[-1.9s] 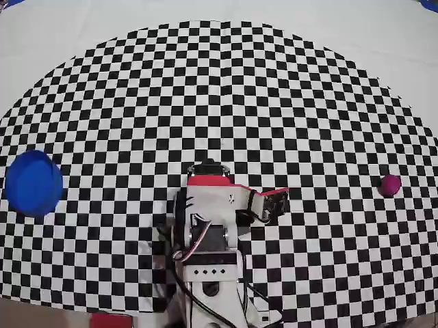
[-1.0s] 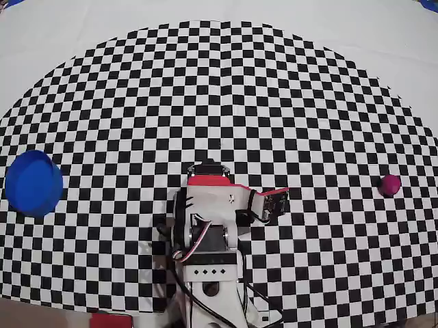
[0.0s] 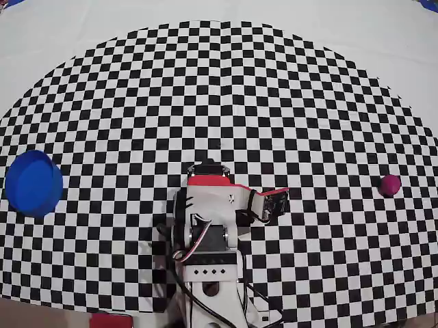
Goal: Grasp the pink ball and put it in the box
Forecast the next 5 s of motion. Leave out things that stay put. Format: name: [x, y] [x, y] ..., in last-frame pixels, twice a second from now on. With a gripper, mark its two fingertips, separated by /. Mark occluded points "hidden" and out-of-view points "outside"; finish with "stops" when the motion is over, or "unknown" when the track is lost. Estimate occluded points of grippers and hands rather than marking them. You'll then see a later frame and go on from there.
gripper: [212, 146]/[212, 146] [212, 146]/[212, 146] [212, 146]/[212, 146] [212, 146]/[212, 146] [212, 146]/[212, 146] [212, 146]/[212, 146] [213, 146]/[213, 146] [213, 146]/[213, 146] [213, 135]/[213, 135] [212, 102]/[210, 86] [220, 100]/[198, 86]

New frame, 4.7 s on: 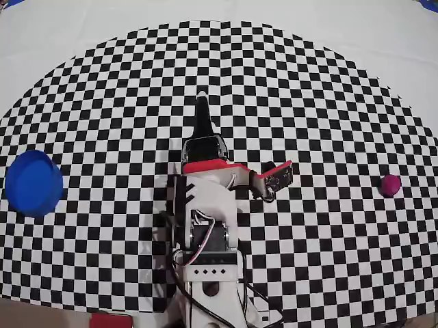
gripper: [215, 101]/[206, 82] [222, 98]/[195, 89] [228, 86]/[198, 86] [239, 83]/[208, 82] [260, 84]/[229, 80] [308, 101]/[279, 89] [353, 131]/[328, 113] [377, 155]/[354, 132] [385, 166]/[363, 141] [399, 189]/[381, 162] [398, 193]/[381, 166]

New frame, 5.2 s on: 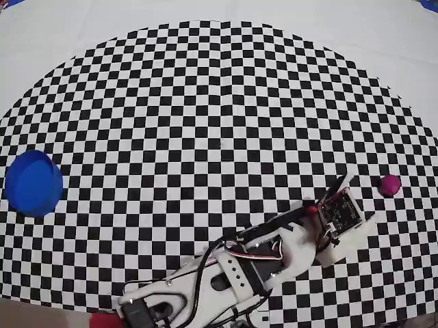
gripper: [397, 195]/[380, 168] [389, 198]/[373, 173] [393, 196]/[376, 171] [398, 192]/[382, 168] [406, 195]/[391, 171] [411, 193]/[396, 170] [418, 188]/[404, 166] [420, 188]/[406, 166] [423, 186]/[410, 165] [422, 182]/[409, 161] [421, 180]/[408, 160]

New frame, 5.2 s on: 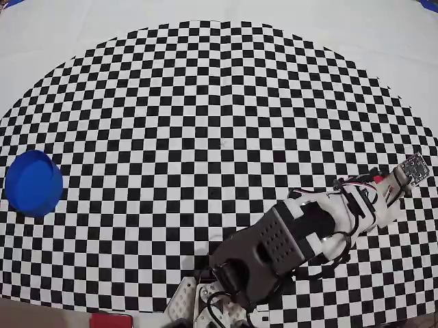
gripper: [419, 182]/[406, 162] [423, 180]/[410, 160] [425, 178]/[412, 159] [423, 180]/[410, 161] [427, 177]/[414, 159] [425, 179]/[412, 161] [425, 179]/[419, 170] [425, 179]/[419, 172] [434, 173]/[429, 164] outside outside

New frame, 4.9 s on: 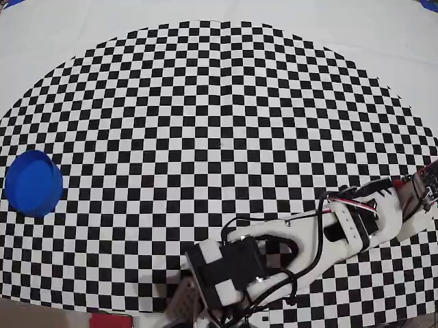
gripper: outside outside [434, 150]/[426, 140] [386, 97]/[376, 90] [333, 68]/[322, 63] [282, 50]/[270, 48] [228, 44]/[215, 44] [174, 48]/[162, 51] [129, 61]/[117, 66] [93, 79]/[83, 86] [60, 104]/[51, 112]

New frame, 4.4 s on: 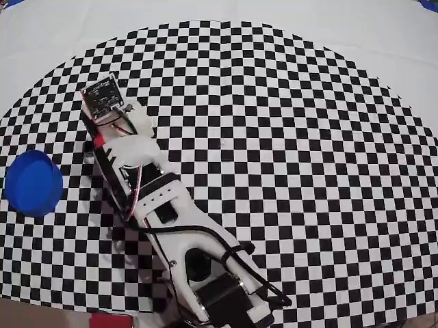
gripper: [99, 74]/[88, 81] [68, 97]/[59, 105] [39, 125]/[32, 135] [37, 140]/[30, 150] [37, 151]/[31, 160] [33, 149]/[27, 159] [30, 151]/[24, 160] [27, 149]/[21, 158] stops

